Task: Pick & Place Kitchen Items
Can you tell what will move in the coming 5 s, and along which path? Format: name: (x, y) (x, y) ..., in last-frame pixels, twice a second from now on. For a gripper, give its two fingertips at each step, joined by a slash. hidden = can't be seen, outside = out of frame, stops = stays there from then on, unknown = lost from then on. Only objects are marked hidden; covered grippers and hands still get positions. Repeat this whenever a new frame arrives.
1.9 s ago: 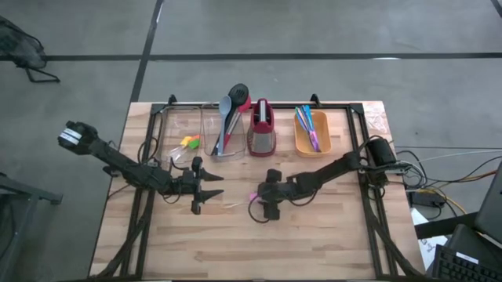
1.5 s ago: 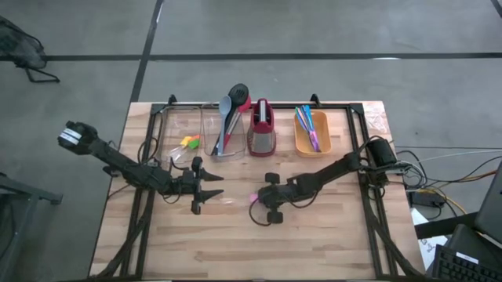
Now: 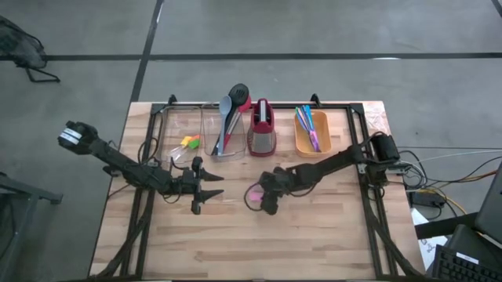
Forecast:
robot's left gripper: (223, 179)/(223, 190) (223, 179)/(223, 190) (223, 179)/(223, 190) (223, 179)/(223, 190) (223, 179)/(223, 190) (224, 180)/(223, 191) (224, 181)/(224, 191) (224, 183)/(224, 194) (227, 180)/(228, 189) (230, 182)/(230, 191) (234, 186)/(234, 195)
robot's right gripper: (260, 197)/(264, 189) (259, 199)/(262, 193) (258, 203)/(261, 199) (261, 210)/(262, 209) stops

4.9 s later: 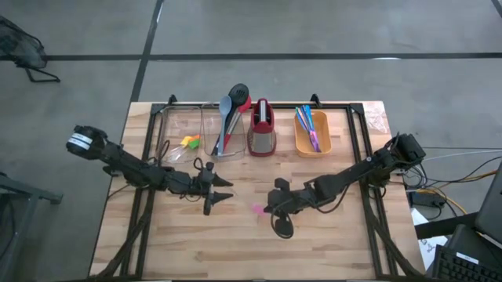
pink silicone utensil with clear handle: (246, 201) (246, 201) (246, 198) (239, 179) (209, 143) (198, 129) (186, 121) (186, 129) (193, 143) stops
robot's left gripper: (234, 185)/(233, 195) (234, 189)/(234, 196) (235, 191)/(234, 192) (230, 181)/(230, 182) (195, 149)/(196, 149) (193, 137)/(194, 138) (186, 128)/(187, 129) (186, 134)/(187, 134) (185, 133)/(193, 136) (217, 146)/(221, 151) (231, 173)/(231, 173)

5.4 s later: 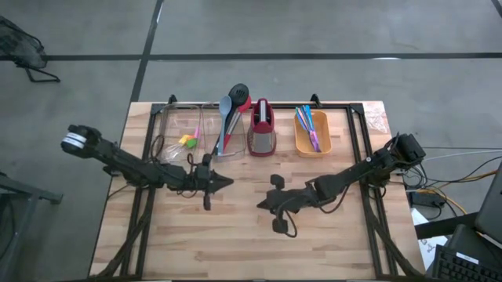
robot's left gripper: (233, 181)/(233, 182) (233, 180)/(234, 182) (233, 180)/(233, 182) (233, 180)/(233, 181) (233, 181)/(233, 182) (225, 182)/(225, 182) (213, 167)/(213, 167) (202, 164)/(202, 165) (195, 163)/(195, 163) stops
robot's right gripper: (258, 207)/(258, 207) (256, 208)/(256, 208) (270, 203)/(270, 203) (283, 197)/(283, 197) (289, 195)/(289, 195) (298, 192)/(298, 192) (306, 187)/(306, 187) (316, 183)/(316, 183) stops

